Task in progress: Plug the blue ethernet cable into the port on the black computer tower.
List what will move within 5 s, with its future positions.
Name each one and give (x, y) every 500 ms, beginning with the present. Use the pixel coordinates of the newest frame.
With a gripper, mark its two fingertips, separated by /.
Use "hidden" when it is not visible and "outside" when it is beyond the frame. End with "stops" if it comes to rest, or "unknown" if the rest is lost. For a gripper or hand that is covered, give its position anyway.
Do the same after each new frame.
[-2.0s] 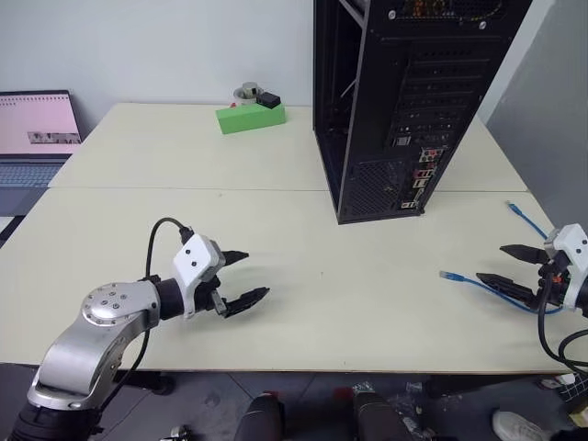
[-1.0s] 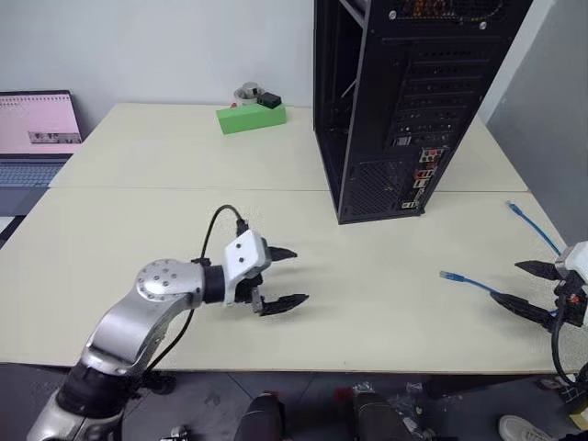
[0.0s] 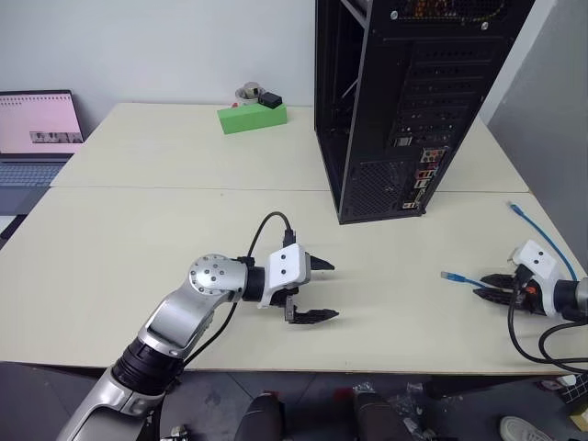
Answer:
blue ethernet cable: (522, 269) (499, 267) (441, 276) (439, 275) (435, 274) (429, 272) (425, 275) (424, 275) (432, 273) (455, 263) (478, 254)
left gripper: (334, 268)/(339, 313) (331, 262)/(337, 304) (337, 266)/(339, 306) (342, 273)/(343, 293) (340, 277)/(340, 284) (334, 271)/(334, 278) (332, 277)/(334, 267) (329, 272)/(332, 263) (330, 260)/(340, 257) (334, 234)/(361, 244) (338, 208)/(381, 231)
right gripper: (481, 279)/(472, 291) (446, 281)/(444, 285) (374, 282)/(373, 286) (370, 283)/(369, 287) (366, 280)/(364, 284) (390, 257)/(383, 287) (348, 266)/(338, 289) (342, 266)/(336, 277) (357, 257)/(354, 263) (394, 233)/(390, 237) (431, 208)/(426, 211)

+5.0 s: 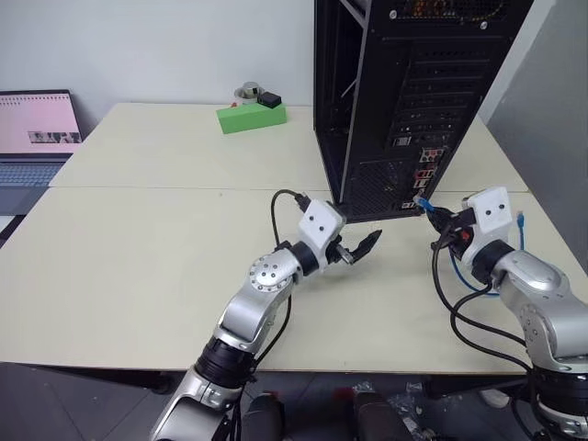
blue ethernet cable: (478, 254) (481, 247) (483, 243) (483, 241) (484, 241) (483, 239) (479, 238) (476, 239) (475, 238) (477, 239) (479, 241)
left gripper: (338, 208)/(381, 231) (351, 193)/(390, 217) (352, 188)/(388, 214) (356, 187)/(395, 213) stops
right gripper: (431, 208)/(426, 211) (432, 197)/(427, 200) (433, 193)/(427, 196) (432, 189)/(427, 191) (433, 190)/(428, 192) (432, 187)/(426, 190) (428, 185)/(423, 187) (425, 183)/(420, 186) (425, 180)/(417, 185) (431, 178)/(413, 189) (447, 181)/(412, 200)

